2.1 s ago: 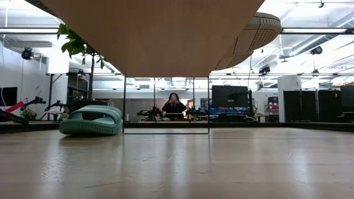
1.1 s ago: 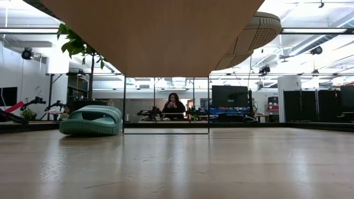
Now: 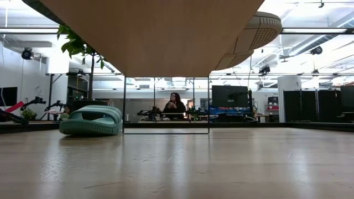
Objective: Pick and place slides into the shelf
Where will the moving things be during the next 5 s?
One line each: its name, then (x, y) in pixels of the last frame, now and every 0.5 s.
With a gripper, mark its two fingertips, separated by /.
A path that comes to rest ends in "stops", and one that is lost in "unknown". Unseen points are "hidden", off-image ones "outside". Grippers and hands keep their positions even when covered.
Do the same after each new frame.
robot's left gripper: outside outside (110, 9)/(102, 9) (89, 34)/(85, 31) (100, 56)/(95, 51) (97, 87)/(91, 83) (99, 104)/(92, 102) (99, 108)/(93, 107) (99, 94)/(94, 92) (83, 87)/(79, 88) (85, 76)/(83, 79)

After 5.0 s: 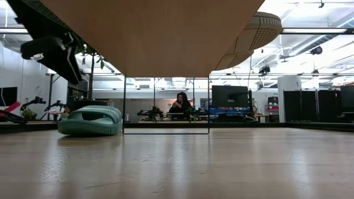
robot's left gripper: (85, 76)/(83, 79) (84, 85)/(81, 93) (85, 80)/(83, 89) (79, 65)/(78, 72) (59, 72)/(56, 82) (58, 82)/(56, 94) (68, 91)/(65, 103) (75, 95)/(73, 107) (83, 102)/(81, 114) (87, 103)/(87, 114) (86, 109)/(86, 109)

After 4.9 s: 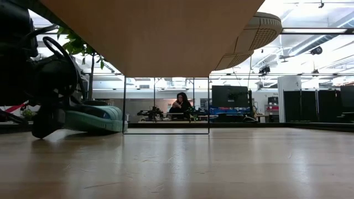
green slide sandal: (88, 119) (83, 118) (75, 111) (65, 101) (57, 90) (50, 82) (43, 81) (45, 69) (66, 46) (80, 29) hidden
robot's left gripper: (86, 108)/(86, 110) (77, 109)/(77, 109) (67, 101)/(67, 101) (66, 82)/(66, 82) (47, 81)/(47, 81) (54, 62)/(54, 62) (43, 65)/(43, 65) (51, 49)/(51, 49) (66, 25)/(66, 25) (78, 5)/(78, 5) outside

